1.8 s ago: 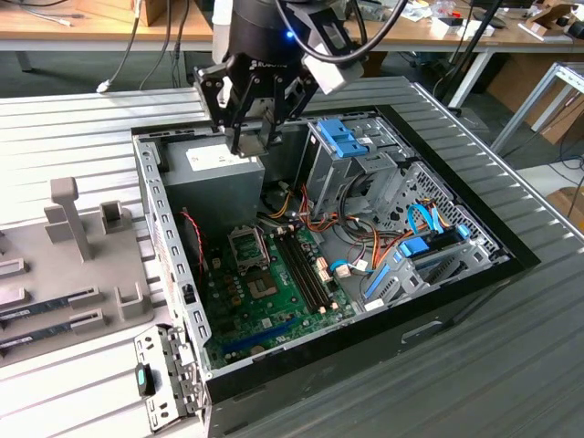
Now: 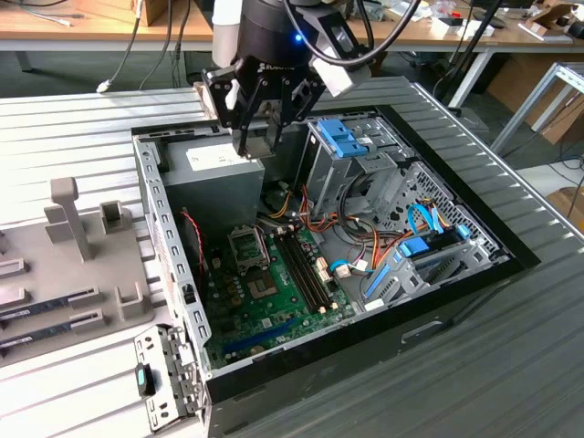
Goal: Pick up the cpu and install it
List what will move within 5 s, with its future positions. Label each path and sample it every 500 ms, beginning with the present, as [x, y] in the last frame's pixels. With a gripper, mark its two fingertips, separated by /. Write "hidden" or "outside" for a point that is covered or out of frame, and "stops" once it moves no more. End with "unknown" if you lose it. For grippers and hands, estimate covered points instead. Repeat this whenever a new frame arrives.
square silver CPU chip: [258, 148] [260, 148] [262, 149] [264, 149] [265, 150] [267, 151] [270, 154] [271, 157] [272, 159] stops
gripper: [269, 146]/[241, 149] [271, 146]/[243, 149] [273, 146]/[245, 149] [275, 147]/[247, 150] [277, 147]/[249, 150] [278, 148]/[251, 151] [280, 152]/[253, 155] [282, 154]/[254, 158] [282, 156]/[254, 159] stops

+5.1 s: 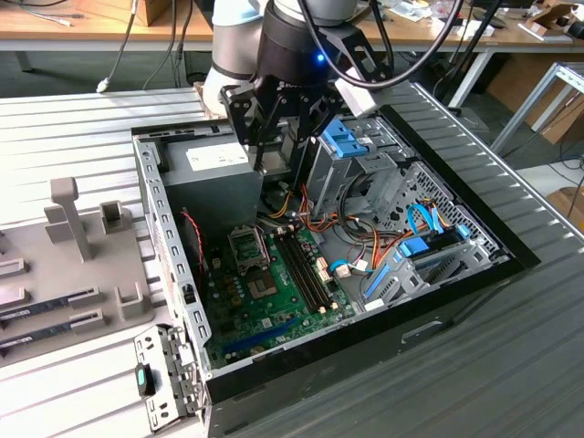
square silver CPU chip: [275, 163] [275, 165] [276, 167] [276, 168] [277, 170] [278, 171] [279, 174] [280, 176] [281, 178] stops
gripper: [284, 160]/[256, 163] [285, 161]/[257, 165] [286, 163]/[258, 166] [287, 164]/[259, 168] [288, 166]/[260, 170] [288, 168]/[260, 172] [289, 170]/[261, 174] [290, 172]/[262, 176] [291, 174]/[263, 178] [292, 176]/[264, 181] [293, 178]/[265, 183]

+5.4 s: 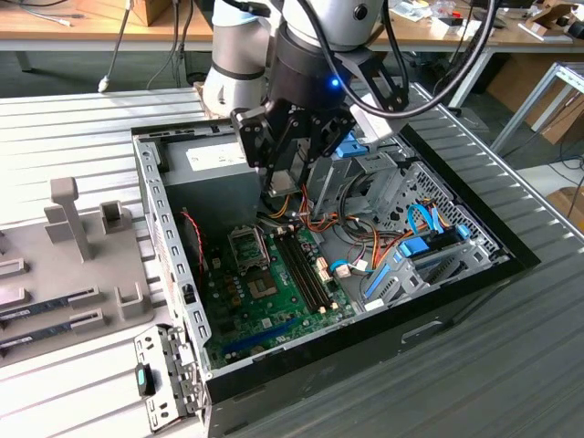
square silver CPU chip: [283, 183] [284, 186] [285, 188] [285, 189] [286, 191] [286, 192] [287, 194] [288, 196] [288, 198] stops
gripper: [294, 179]/[266, 184] [295, 182]/[267, 186] [296, 184]/[267, 188] [296, 185]/[268, 190] [297, 188]/[269, 193] [298, 189]/[269, 194] [298, 191]/[270, 196] [299, 192]/[270, 198] [299, 194]/[271, 199] stops

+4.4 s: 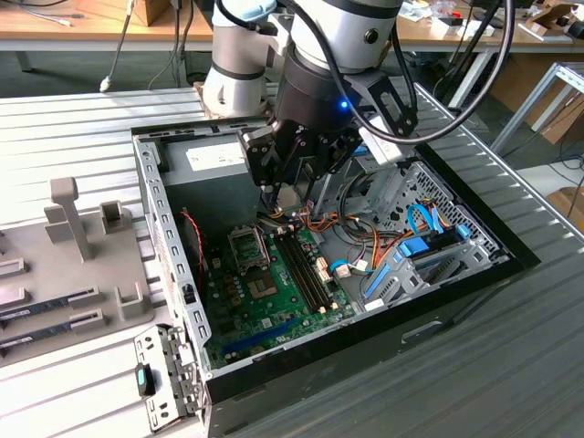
square silver CPU chip: [288, 199] [289, 200] [290, 202] [290, 203] [291, 205] [291, 207] [291, 208] stops
gripper: [300, 195]/[271, 200] [300, 197]/[272, 202] [301, 198]/[272, 204] [301, 200]/[273, 205] [302, 201]/[273, 207] [302, 202]/[274, 208] [302, 203]/[274, 209] stops

